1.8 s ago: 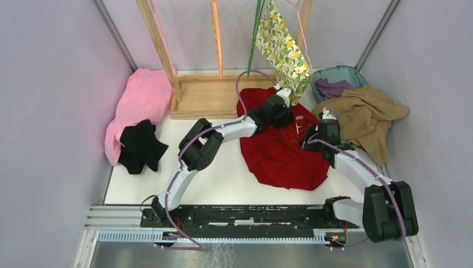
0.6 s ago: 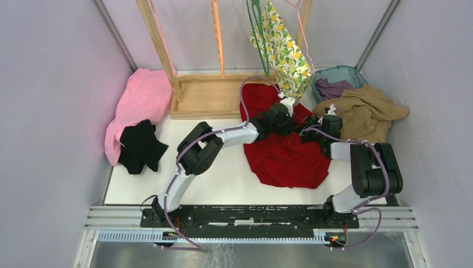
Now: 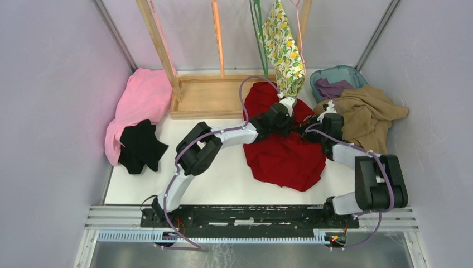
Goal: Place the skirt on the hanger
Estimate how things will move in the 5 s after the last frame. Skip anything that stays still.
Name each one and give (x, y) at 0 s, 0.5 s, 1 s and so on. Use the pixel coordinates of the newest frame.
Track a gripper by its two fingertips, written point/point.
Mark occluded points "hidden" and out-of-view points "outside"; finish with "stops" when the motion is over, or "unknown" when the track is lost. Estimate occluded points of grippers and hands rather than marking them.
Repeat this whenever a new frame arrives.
red pleated skirt: (283, 141) (281, 147) (279, 155) (267, 171) (265, 170) (264, 169) (266, 172) (268, 175) (273, 176) (277, 173) (279, 168)
wooden clip hanger: (298, 128) (293, 131) (287, 134) (272, 140) (268, 140) (265, 140) (264, 144) (265, 147) (274, 147) (283, 144) (286, 141)
robot's left gripper: (291, 129)/(293, 129) (287, 125)/(288, 125) (280, 126)/(282, 127) (265, 120)/(267, 120) (263, 126)/(267, 127) (249, 118)/(266, 125) (247, 120)/(266, 133) (219, 118)/(238, 126) (195, 138)/(217, 137) (200, 133)/(216, 129) (206, 139)/(220, 136)
robot's right gripper: (297, 130)/(297, 130) (291, 138)/(291, 138) (287, 143)/(287, 143) (277, 151)/(277, 151) (278, 147)/(278, 147) (269, 146)/(269, 146) (269, 152)/(269, 152) (275, 155)/(275, 155) (283, 158)/(283, 158) (293, 152)/(293, 152) (294, 149)/(294, 149)

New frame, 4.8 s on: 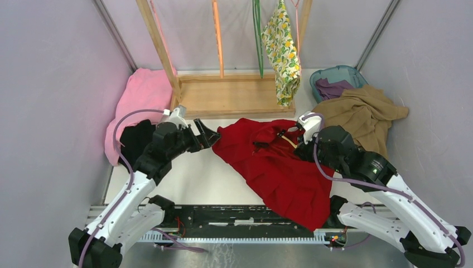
red pleated skirt: (279, 168) (278, 169) (277, 169) (277, 170) (276, 174) (273, 175) (280, 181) (275, 181) (273, 180) stops
wooden clip hanger: (286, 141) (285, 142) (285, 143) (290, 149) (285, 151) (284, 154) (281, 155) (278, 153) (276, 153) stops
robot's left gripper: (206, 139)/(220, 135) (214, 135)/(218, 134) (210, 129)/(210, 129) (199, 129)/(199, 129) (194, 131)/(194, 131) (188, 123)/(194, 120) (180, 129)/(192, 125) (201, 129)/(216, 128) (216, 137)/(230, 138) (208, 133)/(222, 138) (209, 142)/(222, 149)
robot's right gripper: (295, 150)/(295, 150) (290, 152)/(290, 152) (291, 153)/(291, 153) (298, 152)/(298, 152) (293, 157)/(293, 157) (290, 160)/(290, 160) (293, 156)/(293, 156) (285, 159)/(285, 159) (282, 157)/(282, 157) (281, 159)/(281, 159) (277, 163)/(277, 163)

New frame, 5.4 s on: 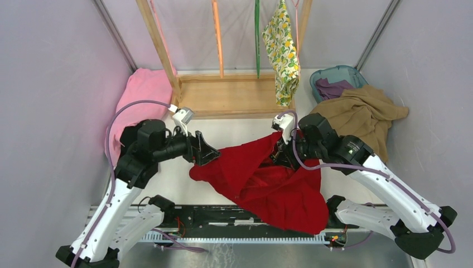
red pleated skirt: (268, 181) (266, 181) (270, 181) (273, 179) (271, 176) (284, 182) (271, 165) (256, 147) (242, 134) stops
wooden clip hanger: (272, 153) (270, 152) (269, 153) (270, 150) (268, 147) (280, 152) (271, 135) (259, 116) (245, 102) (243, 99) (242, 98)
robot's left gripper: (208, 146)/(220, 153) (210, 146)/(222, 153) (220, 150)/(220, 150) (218, 145)/(218, 145) (214, 141)/(215, 141) (179, 132)/(190, 131) (201, 128)/(213, 134) (210, 140)/(220, 144) (221, 164)/(232, 168) (232, 180)/(244, 186) (236, 174)/(249, 181)
robot's right gripper: (275, 161)/(275, 161) (274, 160)/(274, 160) (277, 159)/(277, 159) (281, 152)/(281, 152) (279, 149)/(279, 149) (289, 157)/(289, 157) (278, 146)/(278, 146) (267, 119)/(267, 119) (258, 111)/(258, 111) stops

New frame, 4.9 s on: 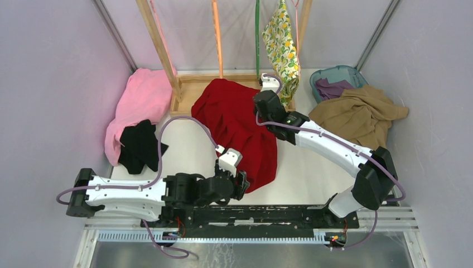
red pleated skirt: (239, 132) (239, 132) (242, 130) (245, 130) (247, 136) (250, 134) (255, 130) (262, 150) (270, 170) (261, 146) (254, 118)
wooden clip hanger: (242, 98) (242, 98) (247, 94) (254, 92) (261, 93) (263, 92) (266, 91) (263, 117) (259, 143) (248, 112) (241, 75)
green plastic hanger: (257, 34) (257, 34) (257, 34) (257, 34) (257, 34) (258, 34) (258, 34) (256, 32) (254, 30) (257, 26) (262, 23)
orange plastic hanger: (218, 36) (218, 36) (217, 36) (218, 36) (217, 36) (217, 36) (218, 36) (215, 36) (212, 36) (209, 35) (207, 33)
lemon-print cloth on pink hanger: (283, 51) (283, 51) (283, 50) (283, 47) (282, 47) (281, 46) (278, 44) (280, 47) (283, 50) (286, 47) (290, 42)
robot's left gripper: (236, 175)/(249, 182) (237, 173)/(245, 177) (230, 177)/(231, 177) (219, 184)/(219, 184) (211, 194)/(211, 194) (206, 195)/(206, 195) (207, 193)/(208, 193) (206, 183)/(216, 186) (199, 166)/(214, 170) (208, 170)/(223, 176) (209, 168)/(224, 175)
robot's right gripper: (257, 109)/(257, 109) (258, 109)/(258, 109) (263, 106)/(263, 106) (272, 102)/(272, 102) (278, 102)/(278, 102) (280, 98)/(280, 98) (283, 89)/(283, 89) (280, 90)/(280, 90) (267, 136)/(267, 136) (269, 96)/(269, 96) (267, 68)/(267, 68)

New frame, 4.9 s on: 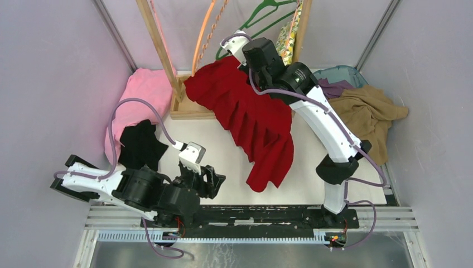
red pleated skirt: (251, 115) (272, 121) (277, 100) (270, 83) (263, 72) (259, 61) (261, 52) (262, 55) (260, 56) (261, 52) (258, 49)
wooden clip hanger: (236, 73) (265, 75) (272, 53) (267, 35) (262, 25) (259, 15) (260, 9) (261, 8) (257, 9) (256, 7) (253, 7)
green plastic hanger: (260, 22) (267, 29) (260, 33) (249, 34) (243, 34) (233, 34) (218, 33) (219, 39) (215, 54) (219, 62) (222, 73)
orange plastic hanger: (207, 33) (208, 31) (207, 30) (209, 30) (209, 31) (206, 32) (195, 33) (183, 31) (161, 32) (166, 32) (170, 34)
lemon-print cloth on pink hanger: (290, 43) (284, 39) (275, 38) (281, 41) (284, 48) (288, 52) stops
robot's left gripper: (209, 169)/(224, 176) (207, 168)/(222, 174) (208, 168)/(222, 175) (205, 167)/(219, 174) (204, 167)/(217, 173) (201, 168)/(214, 174) (200, 171)/(213, 177) stops
robot's right gripper: (264, 66)/(264, 66) (289, 71)/(289, 71) (304, 57)/(304, 57) (293, 47)/(293, 47) (288, 33)/(288, 33) (281, 21)/(281, 21) (288, 8)/(288, 8) (283, 9)/(283, 9) (279, 12)/(279, 12) (276, 2)/(276, 2) outside

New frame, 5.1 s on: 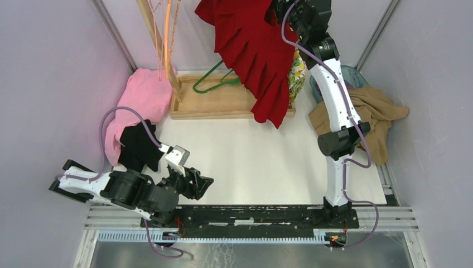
red pleated skirt: (256, 48) (255, 47) (260, 52) (266, 58) stops
wooden clip hanger: (252, 7) (253, 7) (266, 7) (278, 7) stops
green plastic hanger: (222, 77) (224, 86) stops
orange plastic hanger: (169, 36) (179, 35) (178, 34) (176, 33) (180, 33) (181, 34) (173, 35) (167, 33) (163, 31) (165, 30) (169, 30)
lemon-print cloth on pink hanger: (291, 53) (291, 52) (292, 47) (293, 43) stops
robot's left gripper: (201, 172)/(213, 179) (201, 172)/(213, 179) (203, 174)/(215, 180) (213, 176)/(230, 185) (226, 158)/(248, 164) (217, 121)/(234, 121) (208, 99)/(223, 101) (216, 95)/(229, 101) (216, 95)/(227, 100) (218, 89)/(229, 95) (219, 90)/(230, 96)
robot's right gripper: outside (269, 6)/(277, 3) outside (292, 51)/(302, 47) (299, 96)/(308, 92) (295, 117)/(303, 114) (290, 129)/(298, 126) (286, 133)/(293, 131) (284, 133)/(290, 131) stops

